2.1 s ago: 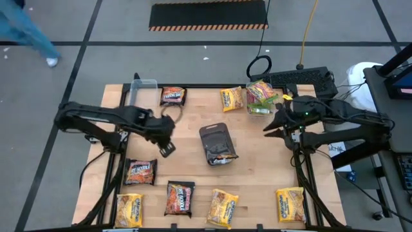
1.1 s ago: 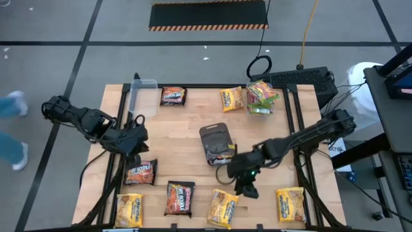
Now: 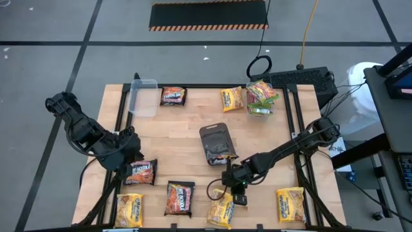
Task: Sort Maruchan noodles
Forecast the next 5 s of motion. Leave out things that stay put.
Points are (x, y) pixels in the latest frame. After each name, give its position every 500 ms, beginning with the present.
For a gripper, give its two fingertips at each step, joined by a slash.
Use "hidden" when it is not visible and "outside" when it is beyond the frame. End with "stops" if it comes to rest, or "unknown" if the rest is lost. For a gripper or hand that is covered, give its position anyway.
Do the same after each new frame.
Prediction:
yellow Maruchan noodle packet: (223, 208) (223, 208) (223, 208) (223, 208) (221, 210) (221, 211) (218, 200) (212, 192) (202, 175) (191, 143) (191, 110)
robot's left gripper: (144, 157)/(144, 160) (144, 157)/(144, 160) (144, 157)/(144, 160) (144, 157)/(144, 160) (144, 157)/(145, 160) (145, 157)/(145, 160) (145, 158)/(145, 160) (145, 157)/(145, 160) (144, 157)/(144, 160) (141, 147)/(141, 149) (141, 136)/(142, 138)
robot's right gripper: (231, 196)/(231, 192) (230, 196)/(230, 193) (229, 197)/(229, 194) (229, 197)/(229, 194) (226, 201)/(226, 198) (225, 201)/(225, 201) (219, 198)/(219, 198) (216, 191)/(216, 191) (204, 176)/(204, 176) (194, 141)/(194, 141) (193, 106)/(193, 106)

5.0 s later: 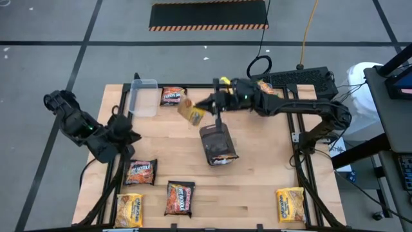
yellow Maruchan noodle packet: (191, 110) (183, 91) (171, 99) (169, 108) (170, 109) (170, 111) stops
robot's left gripper: (141, 136)/(142, 138) (140, 126)/(141, 128) (138, 117)/(139, 118) (138, 114)/(140, 115) (136, 109)/(139, 111) (151, 106)/(154, 110) (156, 102)/(159, 106) (155, 95)/(158, 99) (161, 98)/(163, 103) (160, 97)/(162, 101) (158, 95)/(161, 99)
robot's right gripper: (193, 106)/(193, 106) (185, 87)/(185, 87) (172, 93)/(172, 93) (169, 99)/(169, 99) (170, 102)/(170, 102) stops

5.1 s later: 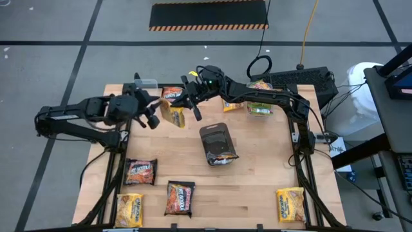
yellow Maruchan noodle packet: (172, 113) (178, 117) (176, 117) (171, 113) (164, 107) (153, 97) (147, 91) (147, 88) (144, 90) (144, 94) (143, 98)
robot's left gripper: (161, 98)/(164, 102) (166, 99)/(168, 103) (166, 99)/(167, 101) (166, 100)/(166, 100) (162, 100)/(162, 100) (155, 92)/(155, 92) (149, 80)/(149, 80) (144, 77)/(144, 77) (139, 85)/(139, 85) (134, 91)/(134, 91) (138, 100)/(138, 100)
robot's right gripper: (170, 105)/(170, 105) (170, 107)/(170, 107) (170, 108)/(170, 108) (170, 107)/(170, 107) (173, 104)/(173, 104) (190, 97)/(190, 97) (215, 97)/(215, 97) (218, 101)/(218, 101) (216, 105)/(216, 105) stops

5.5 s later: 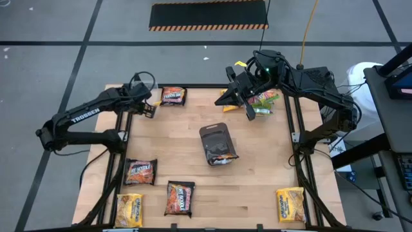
robot's left gripper: (142, 108)/(142, 108) (142, 109)/(143, 109) (138, 114)/(141, 115) (138, 114)/(141, 115) (139, 101)/(142, 102) (139, 103)/(142, 104) (144, 123)/(146, 125) (144, 131)/(145, 133) (144, 139)/(146, 141) (156, 149)/(156, 152) (171, 165)/(170, 168)
robot's right gripper: (215, 104)/(215, 104) (215, 104)/(215, 104) (215, 104)/(215, 104) (214, 95)/(214, 95) (222, 92)/(222, 92) (230, 95)/(230, 95) (236, 102)/(236, 102) (229, 120)/(228, 117) (216, 140)/(215, 136) (215, 142)/(213, 137) (220, 142)/(218, 137)

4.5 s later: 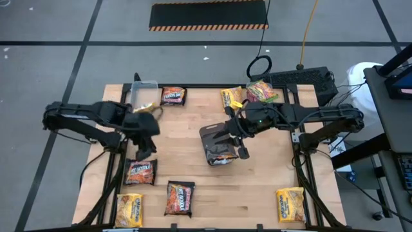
robot's left gripper: (156, 149)/(156, 152) (171, 165)/(170, 168) (173, 170)/(173, 173) (177, 179)/(177, 182) (177, 177)/(178, 180) (181, 179)/(181, 182) (179, 181)/(179, 183) (181, 181)/(181, 184) (180, 183)/(180, 186) (179, 189)/(179, 192) (179, 190)/(179, 192)
robot's right gripper: (215, 142)/(213, 137) (220, 142)/(218, 137) (228, 138)/(227, 133) stops

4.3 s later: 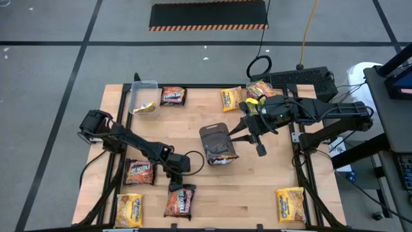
black and orange noodle packet: (180, 201) (180, 203) (180, 205) (180, 206) (180, 206) (185, 203) (191, 192) (191, 172) (190, 151) (189, 131) (203, 122)
robot's left gripper: (180, 185)/(180, 188) (178, 191)/(178, 193) (179, 189)/(179, 192) (177, 192)/(177, 195) (177, 193)/(177, 194) (186, 192)/(186, 192) (189, 180)/(189, 180) (188, 163)/(188, 163) (186, 148)/(186, 148) (184, 127)/(184, 127) (198, 115)/(198, 115)
robot's right gripper: (229, 141)/(228, 136) (229, 141)/(228, 136) (229, 141)/(228, 136) (229, 141)/(228, 136) (229, 141)/(228, 136) (235, 138)/(233, 133) (248, 126)/(247, 121) (257, 123)/(256, 118) stops

